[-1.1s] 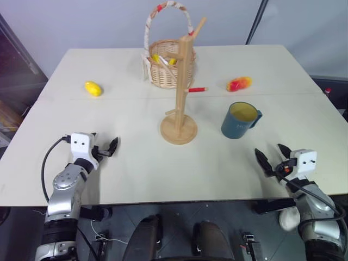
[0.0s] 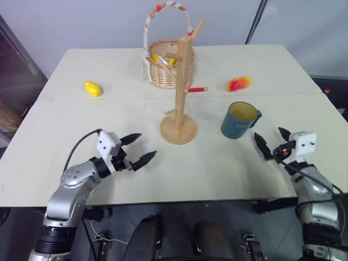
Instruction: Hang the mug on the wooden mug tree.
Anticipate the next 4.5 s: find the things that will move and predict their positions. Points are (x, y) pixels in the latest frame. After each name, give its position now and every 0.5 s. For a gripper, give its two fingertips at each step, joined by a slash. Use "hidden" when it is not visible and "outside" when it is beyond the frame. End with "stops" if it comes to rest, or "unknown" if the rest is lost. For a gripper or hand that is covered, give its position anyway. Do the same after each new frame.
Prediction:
teal mug with yellow interior: (240, 120) (240, 120) (238, 120) (229, 124) (215, 136) (207, 131) (204, 112) (201, 109) (196, 109) (195, 111)
left gripper: (141, 134)/(157, 151) (157, 139)/(170, 159) (157, 140)/(170, 160) (156, 139)/(169, 160) (154, 138)/(168, 158) (150, 131)/(164, 152) (146, 120)/(160, 142) (149, 117)/(163, 140) (153, 112)/(167, 136) (153, 112)/(167, 136)
right gripper: (254, 132)/(278, 127) (253, 122)/(277, 116) (248, 120)/(269, 111) (238, 120)/(253, 113) (227, 123)/(232, 117) (217, 112)/(219, 107) (214, 92)/(216, 87) (208, 89)/(210, 84) (203, 89)/(206, 81) (209, 89)/(214, 69)

